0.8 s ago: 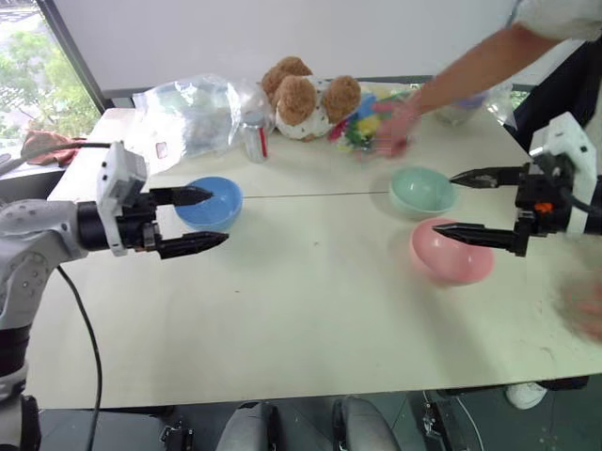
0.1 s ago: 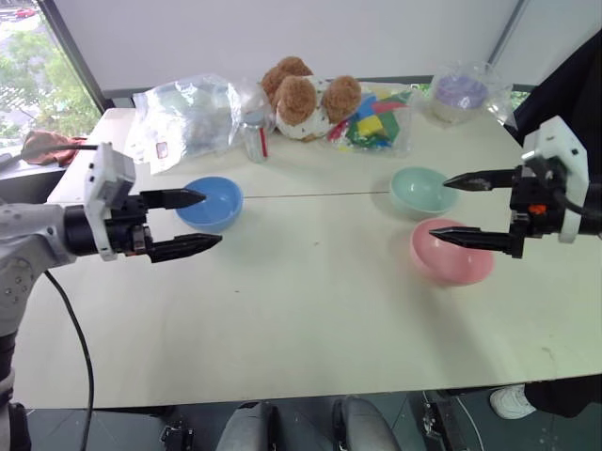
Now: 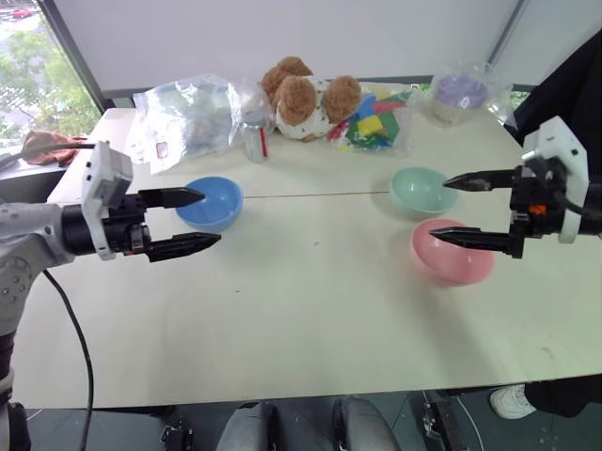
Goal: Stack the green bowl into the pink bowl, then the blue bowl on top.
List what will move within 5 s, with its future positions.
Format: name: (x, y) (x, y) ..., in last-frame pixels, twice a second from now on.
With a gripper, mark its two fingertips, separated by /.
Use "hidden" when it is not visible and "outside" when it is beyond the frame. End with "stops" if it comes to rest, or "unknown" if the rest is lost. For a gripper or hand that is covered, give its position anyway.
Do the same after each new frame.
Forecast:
pink bowl: (451, 252) (451, 252) (455, 251) (458, 253) (458, 255) (458, 255) (425, 233) (355, 239) (323, 254) (319, 254) (315, 254)
left gripper: (205, 195)/(222, 237) (208, 184)/(224, 226) (209, 178)/(225, 221) (209, 175)/(225, 218) (212, 175)/(228, 217) (217, 172)/(232, 214) (214, 172)/(229, 215) (211, 177)/(226, 220) (208, 179)/(224, 221) (210, 177)/(226, 220) (213, 176)/(228, 219)
right gripper: (442, 184)/(428, 232) (443, 234)/(430, 275) (443, 264)/(434, 285) (396, 267)/(395, 276) (409, 257)/(407, 281) (440, 265)/(434, 294) (417, 257)/(410, 274) (358, 268)/(356, 277) (344, 271)/(346, 282) (378, 238)/(375, 255) (411, 204)/(404, 227)

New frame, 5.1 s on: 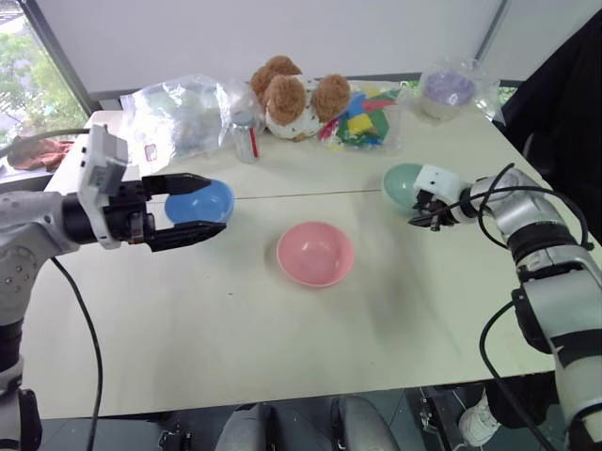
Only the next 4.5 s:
pink bowl: (315, 254) (318, 254) (322, 255) (322, 255) (322, 255) (323, 255) (325, 255) stops
green bowl: (416, 189) (372, 214) (327, 239) (325, 248) (324, 252) (325, 253) (326, 253) stops
blue bowl: (199, 207) (204, 205) (208, 204) (208, 204) (208, 204) (238, 198) (289, 189) (324, 205) (336, 239) (331, 249)
left gripper: (212, 181)/(227, 225) (214, 182)/(229, 226) (215, 183)/(230, 227) (211, 191)/(223, 234) (207, 199)/(214, 240) (233, 202)/(239, 237) (275, 198)/(284, 226) (302, 214)/(310, 238) (318, 238)/(316, 268) (340, 219)/(312, 264)
right gripper: (412, 208)/(407, 222) (380, 234)/(377, 248) (348, 261)/(347, 274) (357, 226)/(357, 254) (375, 176)/(371, 223) (396, 170)/(386, 220) (420, 177)/(406, 224) (438, 184)/(419, 230) (440, 188)/(420, 235) (440, 190)/(420, 237)

